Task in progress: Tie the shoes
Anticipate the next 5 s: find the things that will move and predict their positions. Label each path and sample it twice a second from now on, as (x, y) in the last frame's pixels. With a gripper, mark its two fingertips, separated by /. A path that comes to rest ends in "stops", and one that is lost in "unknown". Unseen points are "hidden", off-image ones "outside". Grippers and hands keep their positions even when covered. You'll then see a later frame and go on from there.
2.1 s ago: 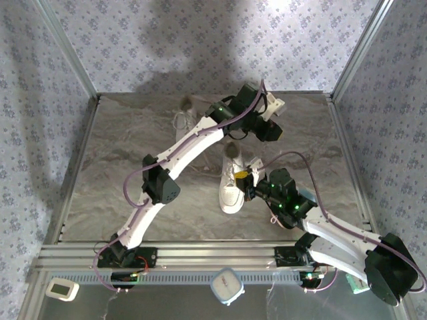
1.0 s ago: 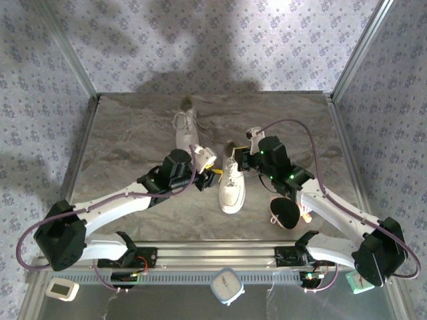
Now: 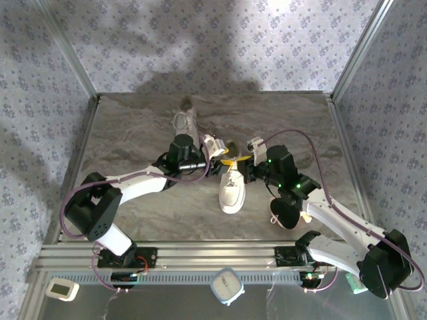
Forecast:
robot's left gripper: (228, 151)/(233, 162) (233, 151)/(237, 161) (236, 156)/(236, 156) (235, 151)/(235, 151) (235, 152)/(235, 152) (235, 154)/(235, 154) (234, 155)/(234, 155) (234, 156)/(234, 156) (234, 155)/(234, 155) (234, 152)/(234, 152) (238, 150)/(238, 150)
robot's right gripper: (237, 161)/(237, 161) (237, 161)/(237, 161) (237, 162)/(243, 159) (274, 161)/(290, 166) (274, 162)/(287, 170) (272, 165)/(282, 173) (276, 166)/(276, 166) (284, 126)/(284, 127) (280, 113)/(281, 113) (280, 141)/(280, 141) (231, 173)/(231, 173)

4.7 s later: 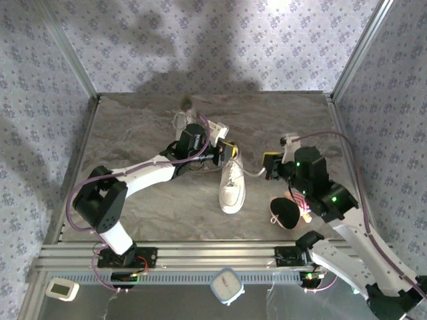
robot's left gripper: (235, 149)/(235, 149) (237, 150)/(237, 150) (236, 154)/(236, 154) (236, 154)/(236, 154) (235, 154)/(235, 154) (233, 158)/(233, 158) (233, 158)/(233, 158) (231, 155)/(234, 158) (196, 170)/(208, 175) (190, 194)/(202, 201) (191, 194)/(201, 201)
robot's right gripper: (265, 155)/(265, 155) (210, 184)/(210, 184) (186, 191)/(186, 191) (186, 194)/(189, 179) (241, 157)/(251, 153) (237, 159)/(243, 157) (233, 160)/(238, 157) (235, 157)/(235, 157) stops

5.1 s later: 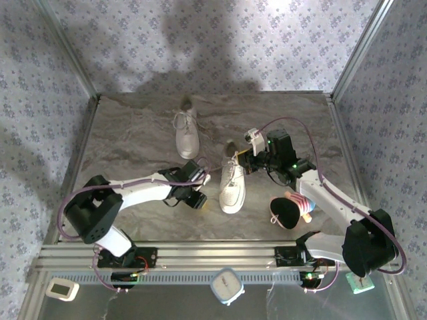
white shoelace: (229, 173) (229, 173) (228, 171) (229, 167) (230, 164) (230, 162) (231, 164) stops
robot's left gripper: (192, 195)/(201, 201) (194, 194)/(195, 194) (196, 173)/(196, 173) (206, 145)/(206, 145) (216, 130)/(216, 130) (225, 117)/(225, 117) (232, 119)/(234, 119) (217, 130)/(224, 133) (220, 151)/(225, 152) (222, 159)/(227, 160) (224, 159)/(228, 160)
robot's right gripper: (237, 156)/(237, 156) (238, 156)/(238, 156) (239, 155)/(239, 155) (241, 155)/(241, 155) (241, 157)/(241, 157) (240, 157)/(241, 157) (238, 159)/(239, 159) (244, 158)/(245, 158) (251, 166)/(252, 166) stops

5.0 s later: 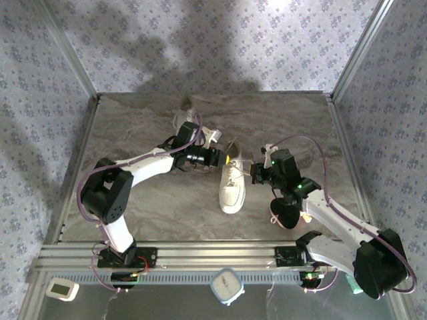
robot's left gripper: (224, 159)/(228, 160) (224, 159)/(229, 160) (226, 161)/(229, 161) (225, 160)/(226, 161) (220, 161)/(220, 161) (220, 167)/(221, 168) (218, 169)/(223, 169) (217, 167)/(220, 166) (215, 161)/(222, 161) (211, 160)/(218, 161) (217, 160)/(223, 161)

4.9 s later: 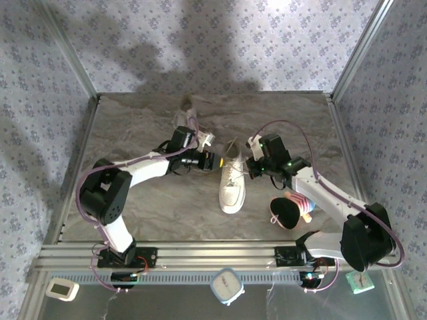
robot's left gripper: (216, 160)/(222, 162) (218, 161)/(223, 162) (220, 161)/(220, 161) (214, 163)/(215, 163) (218, 170)/(220, 170) (211, 161)/(220, 161) (223, 161)/(225, 161) (222, 162)/(225, 161) stops

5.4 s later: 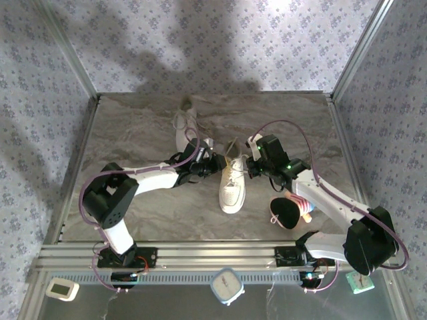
robot's left gripper: (223, 164)/(226, 163) (224, 161)/(224, 161) (220, 162)/(220, 162) (223, 165)/(223, 165) (218, 169)/(218, 169) (215, 173)/(215, 173) (209, 168)/(209, 168) (208, 168)/(208, 168) (206, 169)/(206, 169) (206, 169)/(206, 169) (191, 150)/(211, 159)
robot's right gripper: (250, 161)/(250, 161) (250, 161)/(250, 161) (253, 160)/(253, 160) (258, 159)/(258, 159) (260, 159)/(260, 159) (263, 155)/(263, 155) (264, 155)/(265, 155) (266, 156)/(266, 156) (265, 157)/(265, 157) (264, 158)/(264, 158) (255, 151)/(272, 149)

